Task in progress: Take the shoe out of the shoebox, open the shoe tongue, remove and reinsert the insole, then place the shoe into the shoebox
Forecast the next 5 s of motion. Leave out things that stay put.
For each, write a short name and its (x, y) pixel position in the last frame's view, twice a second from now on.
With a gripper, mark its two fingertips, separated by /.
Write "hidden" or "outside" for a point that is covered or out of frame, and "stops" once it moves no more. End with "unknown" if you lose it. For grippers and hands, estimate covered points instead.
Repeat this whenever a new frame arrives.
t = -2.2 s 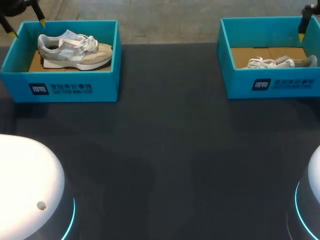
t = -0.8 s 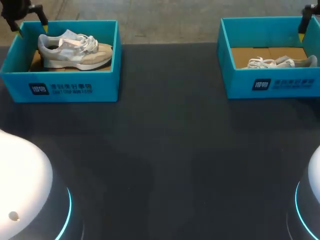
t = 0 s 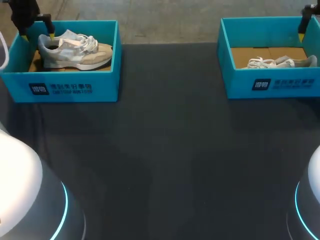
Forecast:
white and beige sneaker: (74, 52) (74, 52) (74, 52) (74, 52) (75, 50) (75, 48) (72, 43) (69, 32) (64, 20) (62, 8) (68, 13)
robot's left gripper: (51, 39)/(30, 40) (53, 45)/(32, 45) (55, 48)/(34, 48) (55, 51)/(35, 50) (49, 52)/(39, 51) (45, 52)/(40, 52) (41, 49)/(36, 49) (39, 38)/(34, 39) (33, 26)/(28, 27) (28, 18)/(23, 18) (31, 25)/(25, 25)

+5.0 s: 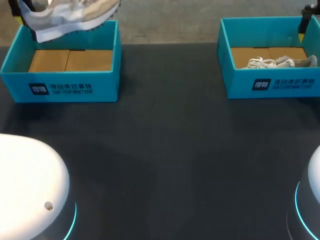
white and beige sneaker: (68, 13) (87, 42) (105, 74) (126, 103) (146, 132) (162, 152) (173, 160) (179, 162) stops
robot's left gripper: (31, 25)/(25, 25) (45, 54)/(39, 54) (57, 83)/(51, 83) (78, 104)/(72, 103) (98, 129)/(92, 128) (112, 147)/(107, 146) (125, 155)/(119, 154) (133, 158)/(128, 157) (135, 158)/(130, 157) (147, 157)/(126, 153) (147, 142)/(118, 144)

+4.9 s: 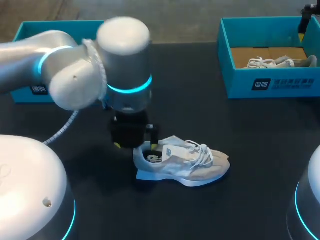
robot's left gripper: (150, 145)/(121, 146) (132, 129)/(104, 141) (122, 128)/(95, 144) (117, 127)/(92, 144) (113, 134)/(95, 155) (110, 135)/(98, 157) (106, 135)/(101, 156) (95, 138)/(87, 158) (99, 144)/(90, 165) (108, 148)/(101, 169) (120, 148)/(117, 169)

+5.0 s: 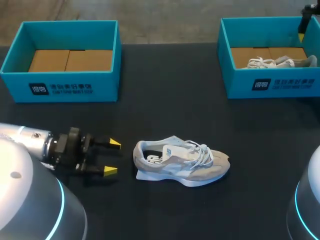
robot's left gripper: (120, 148)/(117, 169) (129, 149)/(128, 170) (135, 148)/(134, 169) (140, 150)/(138, 171) (145, 150)/(143, 172) (151, 151)/(148, 172) (156, 152)/(154, 173) (158, 154)/(156, 173) stops
robot's right gripper: (302, 41)/outside (302, 41)/outside (302, 41)/outside (302, 41)/outside (302, 41)/outside (302, 41)/outside (302, 41)/outside (302, 41)/outside (302, 41)/outside (301, 39)/outside (279, 45)/(308, 48)

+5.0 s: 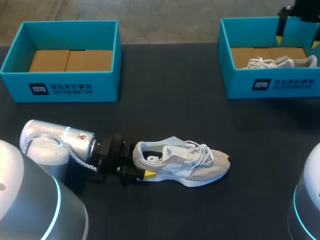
robot's right gripper: (279, 45)/(308, 48) (256, 59)/(285, 64) (257, 61)/(286, 66) (242, 69)/(271, 75) (212, 88)/(241, 94) (186, 110)/(214, 116) (181, 113)/(208, 119) (166, 122)/(195, 127) (158, 139)/(187, 140) (150, 153)/(179, 151) (153, 157)/(180, 151)

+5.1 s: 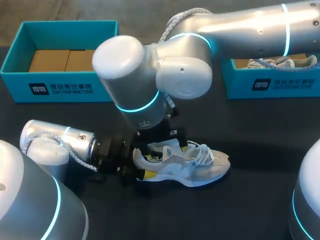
robot's right gripper: (153, 157)/(181, 150) (160, 157)/(186, 148) (164, 155)/(191, 147) (169, 153)/(196, 147) (177, 151)/(190, 148) (179, 152)/(188, 151) (183, 150)/(185, 150) (186, 147)/(187, 147) (191, 143)/(192, 143) (196, 145)/(197, 145) (197, 149)/(198, 149)

